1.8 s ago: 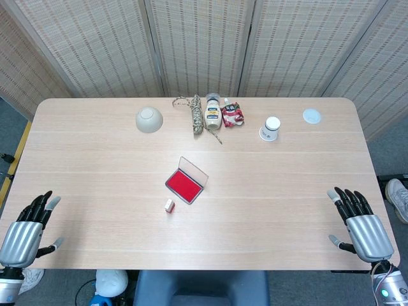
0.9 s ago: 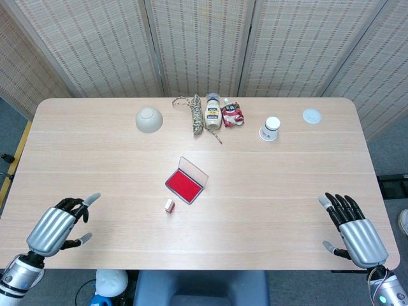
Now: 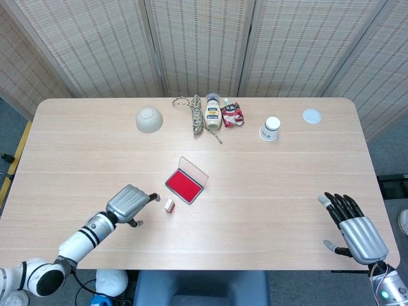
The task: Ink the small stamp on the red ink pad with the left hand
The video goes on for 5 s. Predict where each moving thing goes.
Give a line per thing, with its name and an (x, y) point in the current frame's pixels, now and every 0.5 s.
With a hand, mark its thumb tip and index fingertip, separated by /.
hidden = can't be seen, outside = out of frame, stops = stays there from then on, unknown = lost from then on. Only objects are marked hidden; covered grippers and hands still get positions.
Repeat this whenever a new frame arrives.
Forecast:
small white and red stamp: (170, 206) (170, 206) hidden hidden (170, 206) (170, 206) (170, 206) (170, 208) (168, 206) (171, 199) (179, 193)
left robot hand: (142, 222)/(159, 200) (155, 217)/(169, 195) (162, 213)/(176, 196) (166, 211)/(180, 197) (166, 212)/(179, 197) (165, 211)/(175, 201) (165, 210)/(173, 201) (165, 212)/(173, 203) (163, 209)/(171, 201) (167, 203)/(174, 193) (176, 197)/(183, 187)
right robot hand: (324, 241)/(318, 197) (326, 242)/(321, 196) (329, 241)/(325, 196) (332, 241)/(329, 195) (333, 240)/(330, 194) (332, 239)/(329, 193) (331, 239)/(328, 193) (330, 238)/(327, 193) (330, 239)/(327, 193) (333, 238)/(330, 193) (337, 236)/(337, 190)

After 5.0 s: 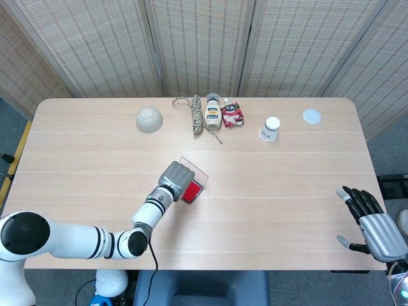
small white and red stamp: (179, 193) (184, 187) (185, 187) (185, 187) (184, 187) (185, 189) (178, 191) (166, 198) stops
left robot hand: (176, 197)/(183, 187) (180, 191)/(187, 181) (182, 191)/(189, 182) (182, 191)/(189, 181) (181, 191)/(188, 182) (182, 193)/(189, 184) (175, 195)/(182, 185) (161, 202)/(169, 192) stops

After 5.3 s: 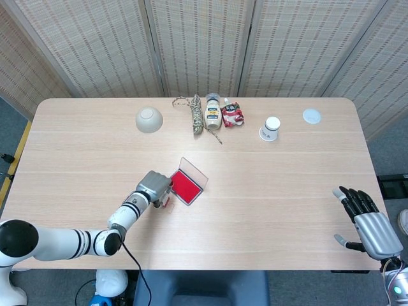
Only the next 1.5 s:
left robot hand: (160, 204)/(168, 194) (165, 210)/(172, 190) (154, 201)/(157, 163) (93, 225)/(90, 185)

